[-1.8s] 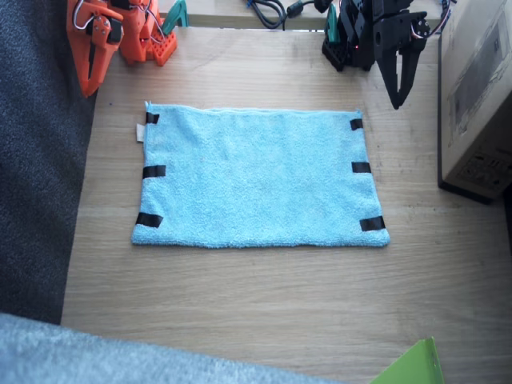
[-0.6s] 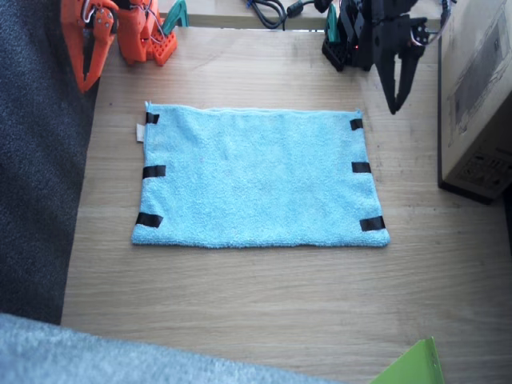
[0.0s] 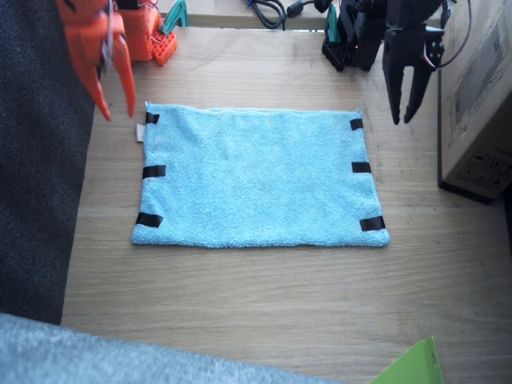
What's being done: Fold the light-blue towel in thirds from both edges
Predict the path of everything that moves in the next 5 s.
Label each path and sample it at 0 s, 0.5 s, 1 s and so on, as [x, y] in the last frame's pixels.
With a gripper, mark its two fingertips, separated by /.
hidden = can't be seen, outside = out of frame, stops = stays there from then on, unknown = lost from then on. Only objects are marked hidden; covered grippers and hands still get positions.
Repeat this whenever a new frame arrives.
left gripper: [110, 121]/[131, 117] [127, 144]/[146, 139] [136, 153]/[156, 146] [138, 156]/[157, 150] [141, 159]/[158, 154] [141, 160]/[158, 154] [141, 160]/[158, 154] [141, 161]/[158, 154] [141, 161]/[159, 154] [142, 161]/[158, 155] [146, 159]/[155, 155]
right gripper: [396, 124]/[406, 123] [386, 135]/[399, 135] [384, 134]/[399, 134] [378, 134]/[395, 135] [371, 133]/[391, 135] [365, 142]/[385, 146] [358, 152]/[378, 156] [353, 149]/[371, 152] [353, 148]/[369, 151] [354, 149]/[367, 150] [354, 149]/[362, 146]

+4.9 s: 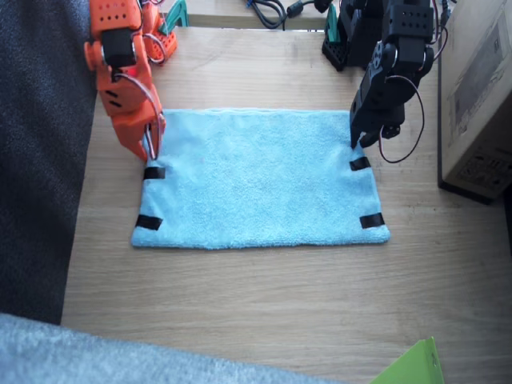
light-blue towel: [258, 178] [259, 178] [262, 179] [270, 179] [284, 179] [292, 178] [292, 177] [292, 176] [287, 176] [276, 176] [267, 176]
left gripper: [146, 161]/[154, 157] [149, 150]/[157, 146] [159, 143]/[167, 137] [182, 139]/[188, 133] [219, 142]/[224, 134] [247, 146]/[252, 138] [225, 151]/[238, 139] [200, 162]/[218, 149] [184, 173]/[200, 161] [183, 172]/[200, 160] [179, 172]/[196, 160]
right gripper: [354, 149]/[362, 146] [354, 149]/[362, 146] [354, 149]/[362, 146] [354, 149]/[362, 146] [354, 149]/[362, 146] [354, 149]/[362, 146] [353, 149]/[362, 146] [350, 141]/[360, 139] [335, 126]/[344, 126] [306, 120]/[314, 125] [282, 124]/[291, 135]

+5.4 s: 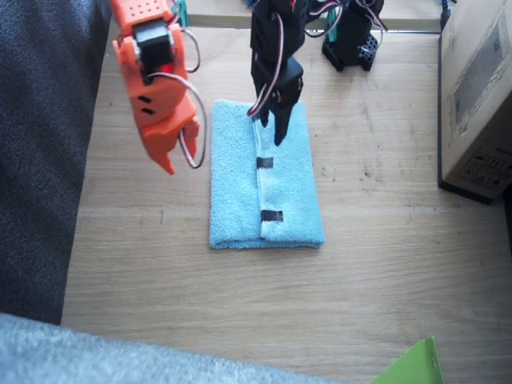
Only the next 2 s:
left gripper: [173, 174]/[192, 162] [139, 162]/[159, 154] [116, 131]/[137, 127] [103, 107]/[113, 106] [99, 101]/[102, 101]
right gripper: [265, 127]/[277, 146] [371, 137]/[395, 145] [396, 126]/[417, 126] [387, 114]/[405, 114] [390, 110]/[401, 108]

